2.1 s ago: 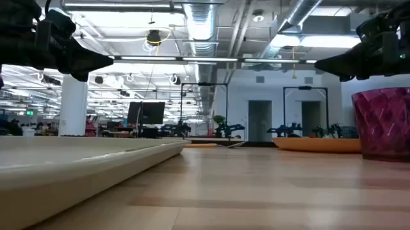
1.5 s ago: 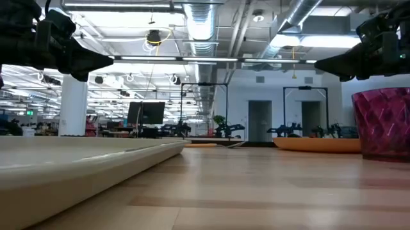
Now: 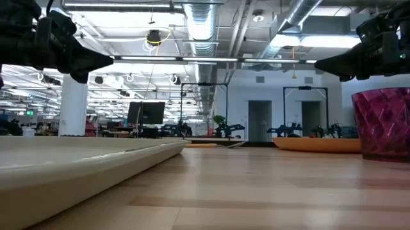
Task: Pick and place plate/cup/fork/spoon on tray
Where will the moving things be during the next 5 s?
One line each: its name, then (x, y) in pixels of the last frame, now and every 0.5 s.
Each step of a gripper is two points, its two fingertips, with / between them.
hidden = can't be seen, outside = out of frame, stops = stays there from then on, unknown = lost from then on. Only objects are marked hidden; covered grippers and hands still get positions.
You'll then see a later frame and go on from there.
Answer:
beige tray: (67, 167) (67, 167) (67, 167) (67, 167) (67, 167) (67, 167) (67, 167) (79, 167) (136, 167) (167, 160) (187, 132)
robot's left gripper: (112, 61)/(112, 61) (108, 48)/(108, 48) (121, 68)/(121, 68) (120, 99)/(120, 99) (130, 122)/(126, 120) (122, 131)/(118, 131) (113, 144)/(108, 142) (109, 148)/(106, 147) (117, 138)/(117, 137) (121, 136)/(122, 136) (102, 109)/(103, 108)

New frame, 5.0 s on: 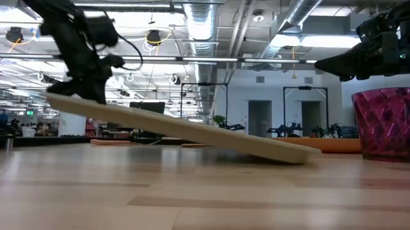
beige tray: (187, 132) (182, 128) (167, 137) (177, 144) (187, 152) (186, 154) stops
robot's left gripper: (102, 109)/(103, 108) (91, 104)/(92, 104) (77, 116)/(79, 116) (78, 128)/(80, 128) (73, 142)/(76, 142) (65, 145)/(69, 144) (67, 149)/(73, 148) (60, 147)/(72, 145) (68, 125)/(79, 122) (114, 79)/(114, 79) (121, 59)/(121, 59)

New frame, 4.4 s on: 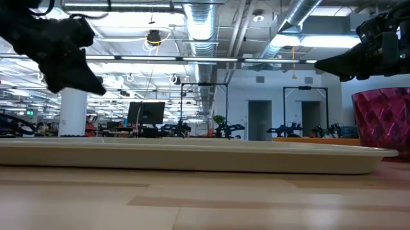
magenta textured cup: (388, 124) (388, 124) (388, 124) (388, 124) (388, 124) (388, 124) (381, 118) (362, 102) (343, 86) (264, 96) (232, 108)
robot's left gripper: (106, 91)/(106, 91) (121, 62)/(121, 62) (131, 63)/(131, 63) (139, 63)/(139, 63) (144, 73)/(144, 73) (145, 73)/(145, 73) (144, 77)/(144, 77) (144, 78)/(144, 78) stops
robot's right gripper: (317, 65)/(315, 66) (317, 65)/(315, 66) (317, 63)/(315, 65) (318, 35)/(317, 36) (308, 56)/(308, 57) (375, 67)/(376, 73) (403, 92)/(401, 92) (393, 110)/(391, 109) (347, 69)/(347, 70) (240, 91)/(240, 92) (216, 100)/(216, 100)

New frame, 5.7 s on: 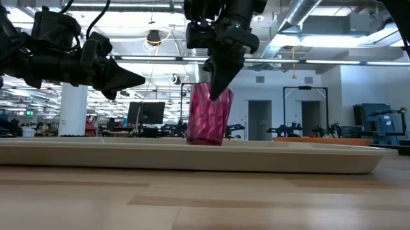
magenta textured cup: (208, 116) (206, 118) (206, 118) (206, 118) (206, 118) (206, 118) (206, 118) (203, 118) (168, 119) (129, 120) (127, 120)
robot's left gripper: (145, 80)/(145, 80) (145, 80)/(145, 80) (144, 83)/(144, 83) (165, 68)/(165, 68) (178, 51)/(177, 47) (202, 79)/(200, 76) (199, 94)/(197, 92) (199, 93)/(198, 92) (163, 85)/(163, 85) (134, 100)/(134, 100) (133, 100)/(133, 100)
robot's right gripper: (212, 98)/(210, 99) (214, 72)/(210, 75) (233, 62)/(233, 63) (264, 76)/(264, 76) (280, 90)/(280, 90) (280, 88)/(280, 88) (280, 88)/(280, 88) (280, 87)/(280, 88) stops

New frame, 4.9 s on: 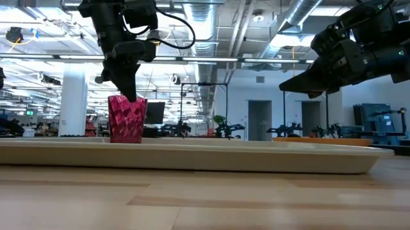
robot's left gripper: (133, 101)/(133, 101) (132, 100)/(132, 100) (131, 100)/(133, 99) (140, 78)/(141, 75) (128, 82)/(128, 82) (119, 107)/(119, 107) (118, 129)/(118, 129) (119, 134)/(120, 135) (117, 146)/(117, 147) (117, 144)/(117, 144) (127, 112)/(128, 112)

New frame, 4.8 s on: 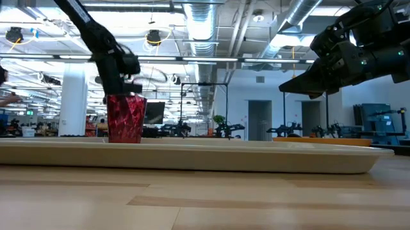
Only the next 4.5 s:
fork with pink handle: (131, 119) (147, 88) (157, 70) (163, 60) (165, 54) (205, 66) (243, 87) (281, 119) (292, 129) (300, 141)
robot's left gripper: (123, 124)/(124, 124) (144, 89)/(145, 89) (167, 59)/(168, 59) (169, 51)/(170, 51) (169, 50)/(170, 49) (165, 49)/(167, 46) (152, 39)/(152, 38) (140, 31)/(140, 31) (139, 39)/(139, 38) (138, 42)/(138, 42)
robot's right gripper: (279, 86)/(279, 86) (270, 72)/(270, 73) (212, 37)/(218, 46) (172, 32)/(181, 43) (171, 36)/(175, 41) (185, 38)/(186, 39) (239, 90)/(240, 91) (270, 122)/(271, 124) (274, 128)/(276, 129) (276, 143)/(279, 145)

